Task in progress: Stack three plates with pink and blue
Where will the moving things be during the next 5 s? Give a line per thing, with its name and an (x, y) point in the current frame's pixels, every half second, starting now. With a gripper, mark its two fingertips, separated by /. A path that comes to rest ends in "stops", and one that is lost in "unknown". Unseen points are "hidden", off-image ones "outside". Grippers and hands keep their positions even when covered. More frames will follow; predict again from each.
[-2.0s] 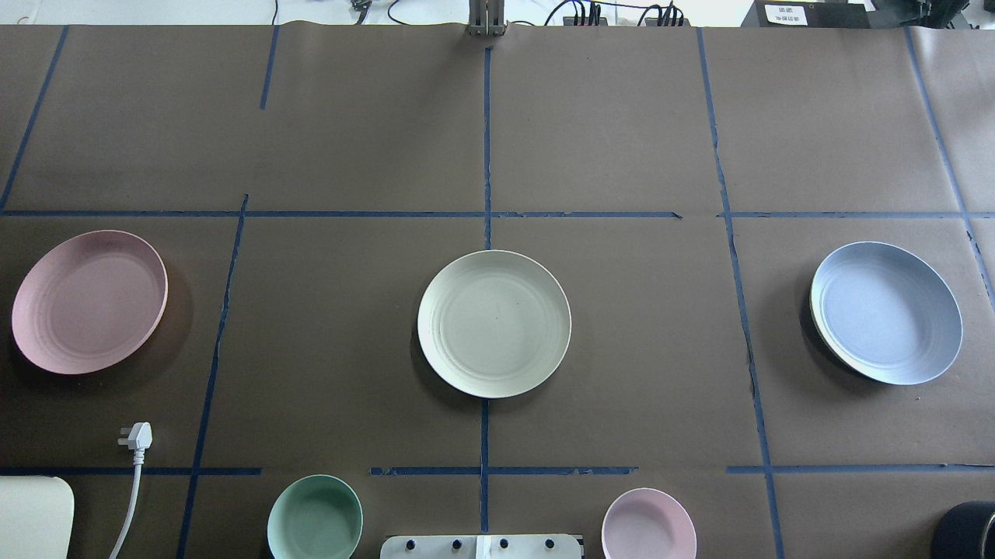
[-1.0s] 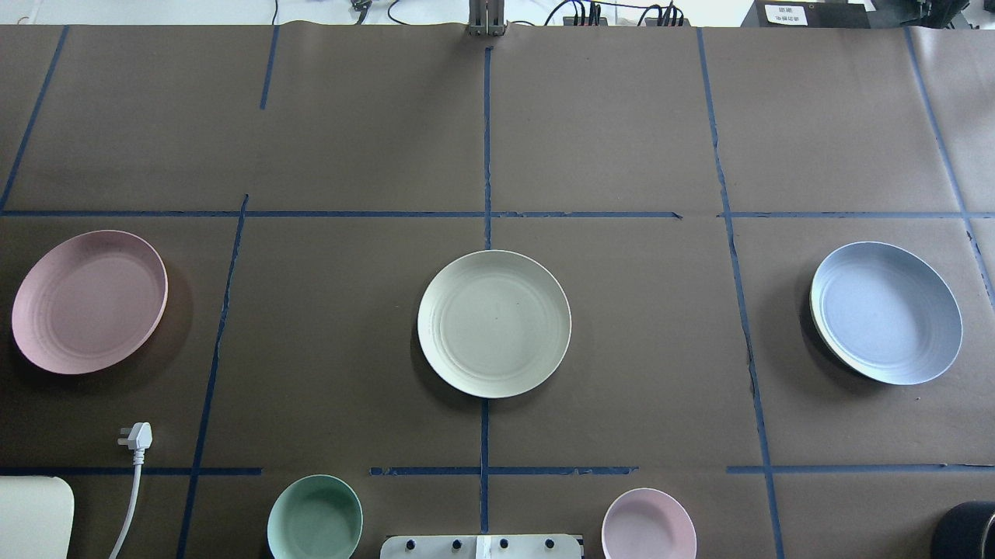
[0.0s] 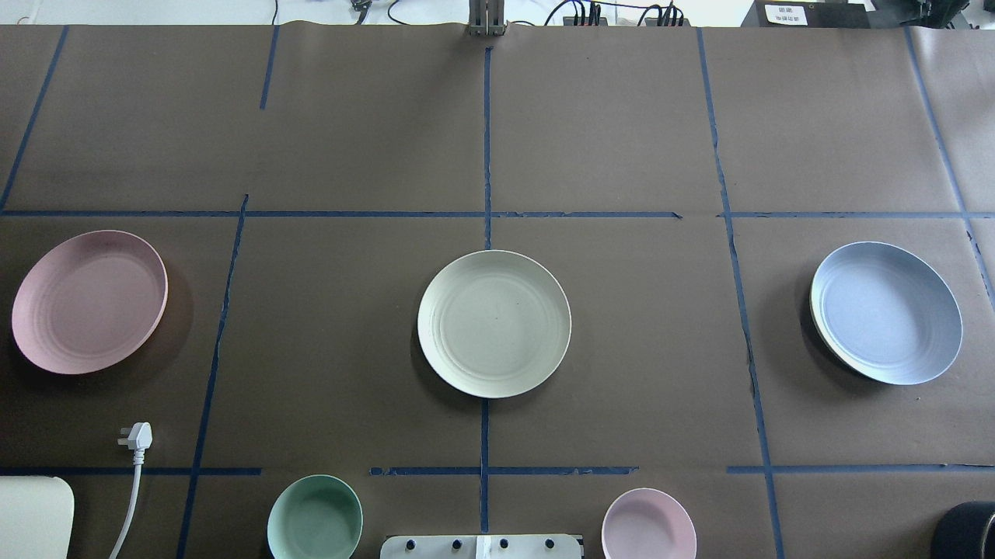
pink plate: (90, 301) (90, 301) (90, 301) (90, 301) (99, 301) (156, 265) (273, 251) (471, 300) (496, 326) stops
robot's left gripper: outside outside outside outside/(33, 296) (12, 310)/(35, 307) (71, 277)/(73, 277) (261, 259)/(263, 259) (390, 301)/(392, 301) (419, 328)/(423, 327) (391, 290)/(432, 286) (359, 269)/(410, 262)
robot's right gripper: outside outside outside outside outside outside outside outside outside outside (955, 284)/outside

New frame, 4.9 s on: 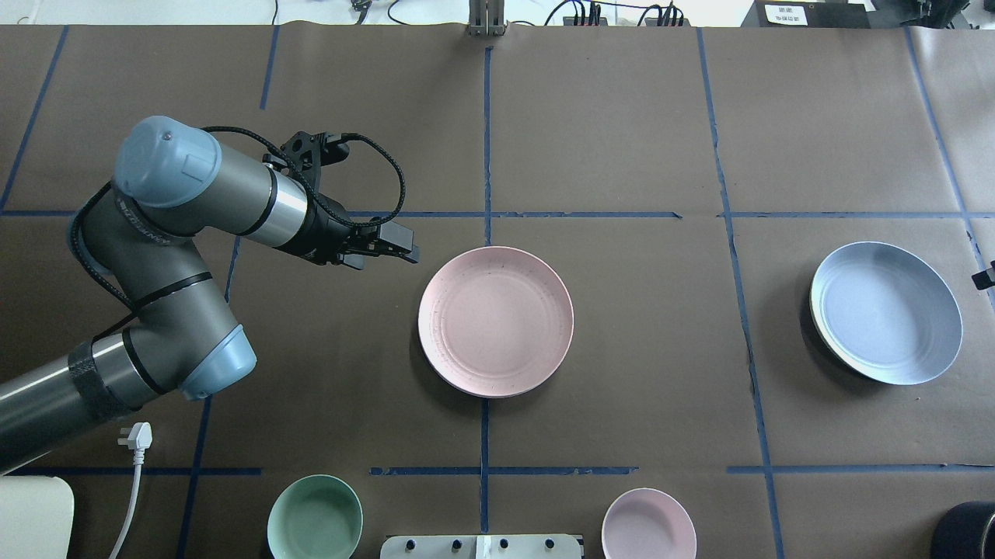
blue plate: (886, 312) (886, 312) (833, 294) (773, 274) (709, 256) (595, 281) (494, 303) (498, 314) stops
robot's left gripper: (361, 269)/(412, 262) (357, 269)/(408, 262) (357, 268)/(408, 261) (354, 270)/(404, 263) (349, 271)/(399, 264) (347, 268)/(398, 261) (347, 268)/(397, 261) (345, 268)/(395, 261) (321, 260)/(371, 252) (213, 224)/(262, 226) (16, 190)/(75, 212)
robot's right gripper: (968, 281)/outside (930, 298)/(972, 297) (925, 308)/(958, 307) (911, 292)/(913, 292) (778, 264)/(779, 264) (617, 287)/(619, 288) (565, 318)/(567, 319) (559, 323)/(577, 329) (621, 276)/(671, 297) (825, 226)/(880, 227) outside

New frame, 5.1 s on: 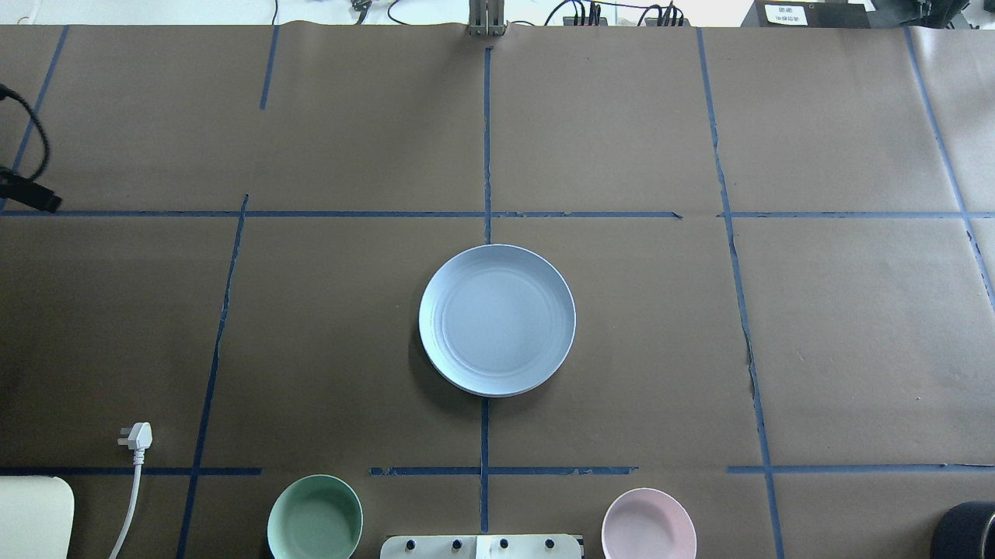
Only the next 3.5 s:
robot's left gripper: outside/(50, 212) outside outside outside outside outside outside outside

